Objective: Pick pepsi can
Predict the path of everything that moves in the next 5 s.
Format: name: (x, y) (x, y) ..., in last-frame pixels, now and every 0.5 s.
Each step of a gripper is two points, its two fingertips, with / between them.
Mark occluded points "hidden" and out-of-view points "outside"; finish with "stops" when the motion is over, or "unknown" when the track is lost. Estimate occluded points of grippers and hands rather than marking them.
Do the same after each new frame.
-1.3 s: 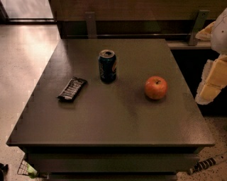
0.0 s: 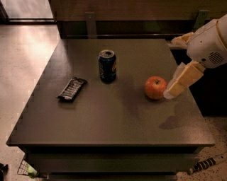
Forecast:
blue pepsi can: (107, 66) (107, 66) (107, 66) (107, 66) (107, 66) (107, 66) (107, 65) (105, 64) (104, 64) stops
robot gripper: (166, 96)/(173, 41) (144, 95)/(154, 46) (121, 95)/(135, 51) (110, 92)/(125, 49) (102, 88)/(119, 46) (104, 76)/(119, 47) (105, 66)/(105, 53) (103, 66)/(98, 53) (102, 66)/(95, 53) (100, 66)/(94, 53) (99, 73)/(105, 49)

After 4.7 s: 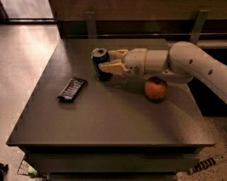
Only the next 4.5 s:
blue pepsi can: (102, 64) (103, 64) (103, 64) (103, 65) (103, 65) (102, 65) (100, 64) (99, 53) (98, 43) (97, 36)
robot gripper: (100, 66)/(94, 53) (98, 77)/(111, 48) (96, 79)/(115, 46) (94, 74)/(109, 47) (93, 66)/(95, 53) (92, 65)/(94, 52) (91, 64)/(93, 51) (89, 53)/(91, 40) (87, 43)/(89, 29) (85, 36)/(88, 22)

